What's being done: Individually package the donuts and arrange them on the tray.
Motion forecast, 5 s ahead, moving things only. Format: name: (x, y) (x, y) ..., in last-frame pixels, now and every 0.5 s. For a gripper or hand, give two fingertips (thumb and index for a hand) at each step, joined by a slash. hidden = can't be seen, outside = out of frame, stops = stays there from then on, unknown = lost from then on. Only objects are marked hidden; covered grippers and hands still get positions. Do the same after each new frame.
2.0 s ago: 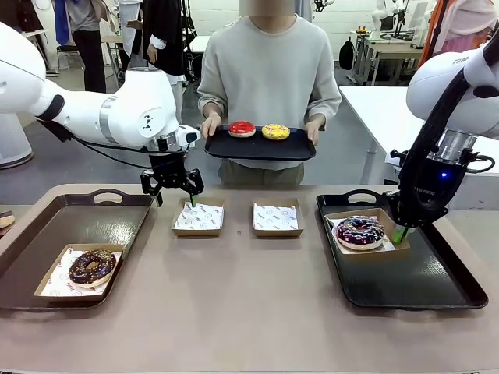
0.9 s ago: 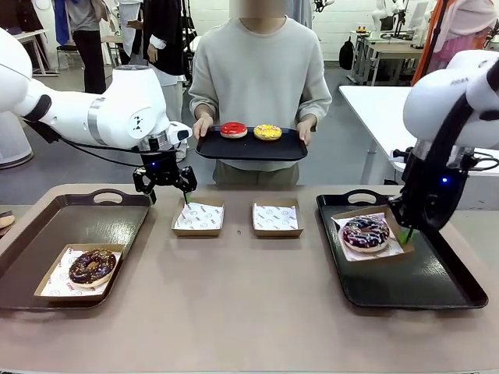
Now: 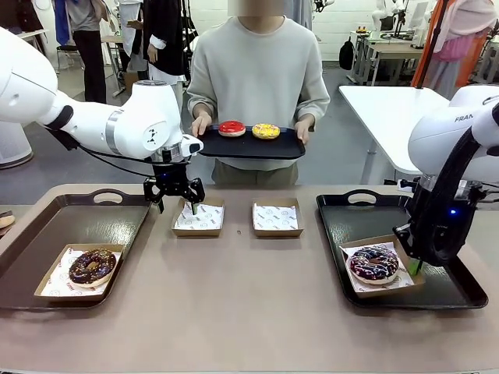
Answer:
paper-lined cardboard box: (199, 217) (199, 217) (198, 217) (199, 214) (200, 208) (203, 197) (215, 166) (220, 158) (221, 157) (221, 157) (221, 161)
red glazed donut: (232, 129) (232, 129) (232, 129) (232, 129) (232, 129) (231, 129) (231, 129) (231, 129) (231, 128) (232, 126) (221, 160)
hand on the left: (200, 134)/(195, 137) (200, 134)/(195, 137) (200, 135)/(195, 138) (200, 135)/(195, 138) (200, 135)/(195, 138) (200, 135)/(195, 138) (200, 134)/(195, 138) (220, 132)/(227, 134) (232, 130)/(245, 131) (236, 127)/(248, 130) (231, 159)/(241, 166)
robot's left gripper: (193, 213)/(162, 212) (194, 216)/(163, 215) (188, 218)/(166, 218) (181, 219)/(173, 219) (177, 217)/(177, 217) (179, 190)/(178, 190) (190, 158)/(190, 158) (198, 153)/(197, 153) stops
robot's right gripper: (415, 271)/(415, 271) (412, 271)/(411, 271) (415, 271)/(401, 269) (426, 269)/(391, 262) (429, 267)/(389, 258) (466, 239)/(449, 208) outside outside outside stops

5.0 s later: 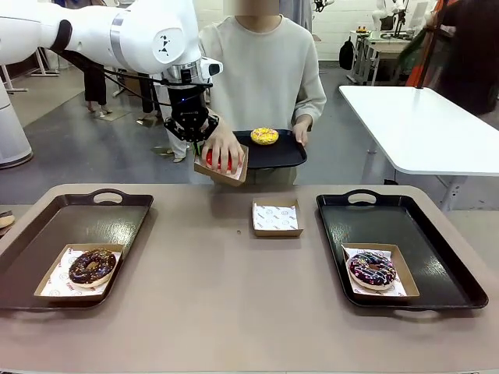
paper-lined cardboard box: (221, 161) (221, 160) (221, 160) (219, 159) (181, 138) (159, 146) (140, 162) (121, 177) (113, 180) (102, 182) (89, 195)
red glazed donut: (221, 160) (225, 162) (225, 162) (224, 161) (187, 141) (165, 149) (147, 164) (128, 180) (120, 184) (108, 185) (94, 200)
small black serving tray: (250, 150) (248, 149) (242, 150) (240, 152) (245, 148) (247, 147) stops
hand on the left: (231, 159)/(241, 166) (220, 130)/(227, 128) (195, 141)/(193, 142) (189, 145)/(185, 148) (195, 136)/(190, 140) (198, 134)/(192, 139) stops
hand on the right: (299, 142)/(304, 146) (297, 142)/(302, 146) (291, 144)/(296, 148) (289, 146)/(295, 150) (294, 142)/(299, 146) (296, 141)/(302, 145) stops
robot's left gripper: (197, 152)/(197, 152) (197, 153)/(197, 153) (197, 153)/(197, 153) (196, 152)/(195, 152) (162, 133)/(162, 133) (118, 151)/(117, 151) (95, 173)/(94, 173) (93, 177)/(92, 177) (93, 176)/(92, 177) (78, 178)/(78, 178) (63, 190)/(63, 190)
robot's right gripper: outside outside outside outside (432, 172)/(422, 135) (360, 186)/(336, 161) (339, 200)/(309, 185) (337, 202)/(306, 188) (337, 202)/(306, 188) (330, 202)/(298, 195) (322, 212)/(291, 207)

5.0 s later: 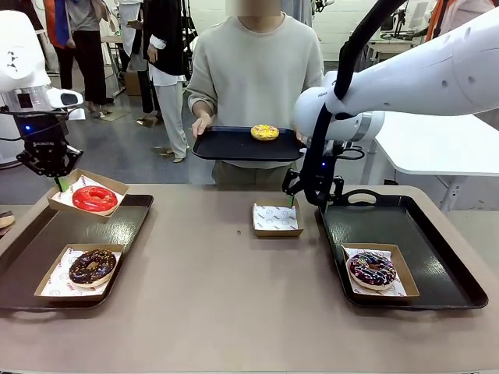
paper-lined cardboard box: (89, 195) (92, 203) (93, 205) (97, 207) (104, 208) (112, 212) (114, 215) stops
paper-lined cardboard box: (277, 218) (277, 218) (277, 218) (277, 218) (277, 218) (277, 218) (277, 218) (277, 218) (274, 219) (269, 217) (274, 173)
red glazed donut: (94, 200) (97, 209) (97, 211) (102, 212) (109, 213) (116, 216) (119, 219) stops
robot's left gripper: (63, 190)/(63, 190) (66, 198)/(66, 198) (67, 201)/(66, 201) (73, 202)/(72, 202) (81, 203)/(80, 203) (89, 207)/(88, 207) (104, 208)/(77, 209) (107, 206)/(74, 207) (110, 203)/(77, 206) (116, 192)/(85, 202) (60, 144)/(45, 178)
robot's right gripper: (322, 212)/(291, 207) (317, 215)/(287, 212) (312, 215)/(282, 213) (312, 214)/(282, 213) (312, 214)/(282, 212) (313, 214)/(283, 213) (300, 217)/(295, 216) (298, 216)/(297, 216) (296, 216)/(296, 216) (292, 208)/(292, 208) (300, 171)/(299, 171)

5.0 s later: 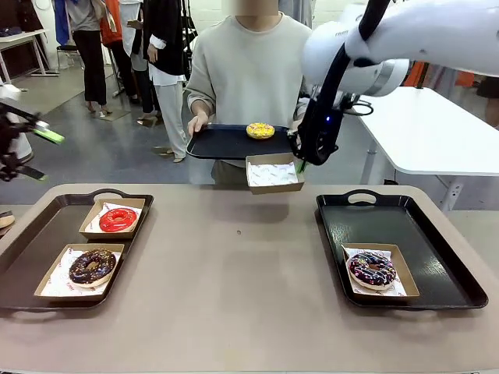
paper-lined cardboard box: (274, 173) (269, 155) (265, 156) (265, 158) (265, 158) (265, 158) (264, 161) (276, 159) (328, 138) (379, 146) (377, 176)
yellow sprinkled donut: (260, 131) (260, 130) (259, 132) (258, 129) (256, 116) (264, 151) (264, 160) (272, 158) (318, 138) (369, 146) (368, 176)
small black serving tray: (243, 143) (242, 143) (242, 144) (242, 146) (242, 148) (244, 148) (244, 149) (236, 149) (229, 150) (230, 150) (241, 149)
hand on the left: (196, 132)/(190, 136) (192, 125)/(184, 140) (235, 129)/(249, 120) (259, 132)/(274, 126) (253, 120)/(271, 113) (264, 146)/(280, 150) (260, 146)/(274, 146) (193, 132)/(181, 146) (179, 143)/(173, 147) (180, 143)/(173, 147) (188, 143)/(183, 148)
hand on the right: (293, 138)/(299, 143) (292, 138)/(298, 143) (292, 139)/(298, 143) (292, 140)/(297, 145) (292, 142)/(297, 146) (292, 142)/(298, 146) (292, 143)/(298, 147) (286, 144)/(292, 148) (281, 145)/(286, 150) (282, 144)/(288, 150) (289, 141)/(295, 145)
robot's left gripper: (60, 144)/(45, 178) outside outside outside stops
robot's right gripper: (300, 171)/(299, 171) (294, 153)/(294, 153) (290, 154)/(290, 154) (290, 157)/(290, 156) (290, 156)/(289, 156) (290, 156)/(289, 156) (290, 156)/(289, 156) (295, 157)/(295, 156) (356, 122)/(355, 122) (407, 140)/(406, 140) (402, 177)/(401, 177)

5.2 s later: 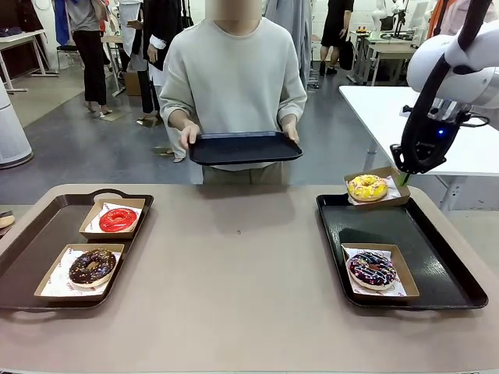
paper-lined cardboard box: (377, 188) (375, 189) (375, 189) (375, 201) (375, 213) (374, 217) stops
yellow sprinkled donut: (367, 188) (366, 189) (366, 189) (366, 200) (366, 212) (365, 216) stops
small black serving tray: (245, 148) (286, 140) (322, 129) (347, 122) (370, 117) (392, 122) (410, 129) (421, 136) (422, 139) stops
hand on the left: (192, 143)/(186, 148) (237, 140)/(235, 149) (285, 132)/(285, 140) (331, 130)/(328, 136) (375, 131)/(369, 136) (405, 138)/(399, 142) (419, 144)/(414, 150) (430, 151)/(426, 157) (431, 153)/(427, 159) stops
hand on the right: (292, 139)/(298, 143) (315, 125)/(322, 128) (335, 112)/(344, 115) (341, 106)/(352, 108) (348, 103)/(359, 103) (368, 107)/(377, 108) (384, 114)/(392, 116) (394, 121)/(402, 122) (393, 122)/(402, 123) stops
robot's right gripper: (400, 183)/(400, 183) (399, 185)/(398, 185) (399, 185)/(398, 185) (400, 194)/(399, 194) (399, 210)/(398, 210) (396, 214)/(396, 214) (395, 217)/(394, 217) (396, 215)/(388, 214) (399, 214)/(385, 212) (407, 211)/(376, 206) (421, 198)/(393, 184)

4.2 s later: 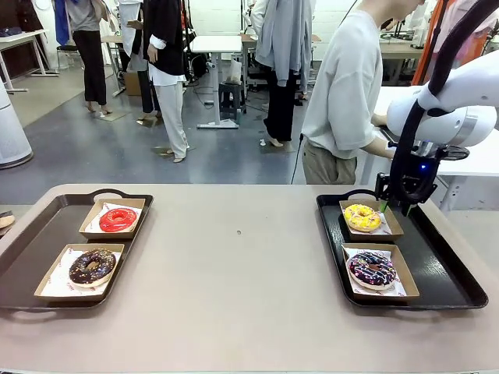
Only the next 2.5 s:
robot's right gripper: (409, 211)/(377, 206) (406, 209)/(375, 202) (447, 187)/(426, 165) (491, 204)/(491, 173) (497, 225)/outside (496, 225)/outside

